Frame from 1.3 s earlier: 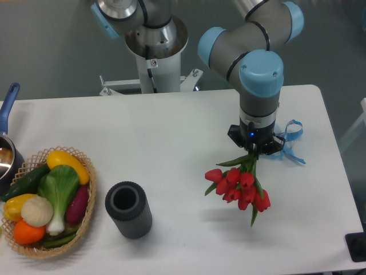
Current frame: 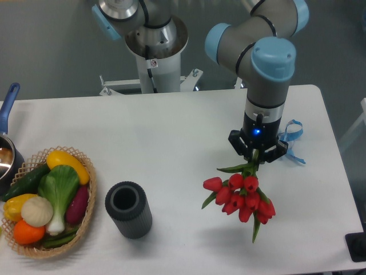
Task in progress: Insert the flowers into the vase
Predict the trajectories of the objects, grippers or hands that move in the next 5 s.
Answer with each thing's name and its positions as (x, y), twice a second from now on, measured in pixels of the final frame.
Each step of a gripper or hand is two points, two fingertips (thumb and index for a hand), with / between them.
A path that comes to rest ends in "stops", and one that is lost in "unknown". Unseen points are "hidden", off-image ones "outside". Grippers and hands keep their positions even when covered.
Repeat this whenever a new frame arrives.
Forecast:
red tulip bouquet: (242, 193) (236, 176) (230, 158) (198, 137) (173, 139) (140, 154) (110, 168) (97, 175) (99, 181) (100, 183) (102, 189)
gripper: (253, 167)/(253, 167) (231, 173)/(231, 173) (226, 161)/(226, 161) (192, 148)/(192, 148) (174, 152)/(174, 152) (151, 168)/(151, 168) (118, 176)/(117, 175) (109, 182)/(108, 181) (113, 189)/(112, 188) (115, 192)/(112, 188) (125, 201)/(113, 182)

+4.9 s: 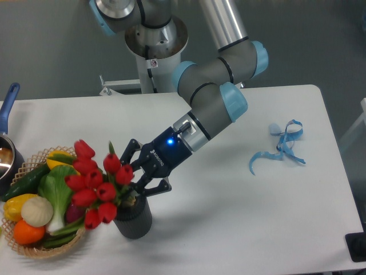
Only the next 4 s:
red tulip bouquet: (101, 188) (105, 199) (105, 199) (106, 184) (112, 148) (118, 126) stops
dark gray ribbed vase: (131, 210) (133, 210) (133, 210) (132, 196) (134, 164) (138, 146) stops
human hand: outside outside outside (119, 228)/(156, 215) (122, 182)/(155, 171) (126, 166)/(159, 154) outside outside outside
gripper: (123, 199)/(113, 184) (134, 203)/(114, 174) (150, 198)/(126, 168) (185, 186)/(156, 159) (231, 169)/(197, 147) (278, 158)/(241, 143) (311, 142)/(273, 135) (289, 135)/(257, 128) (280, 133)/(251, 124)

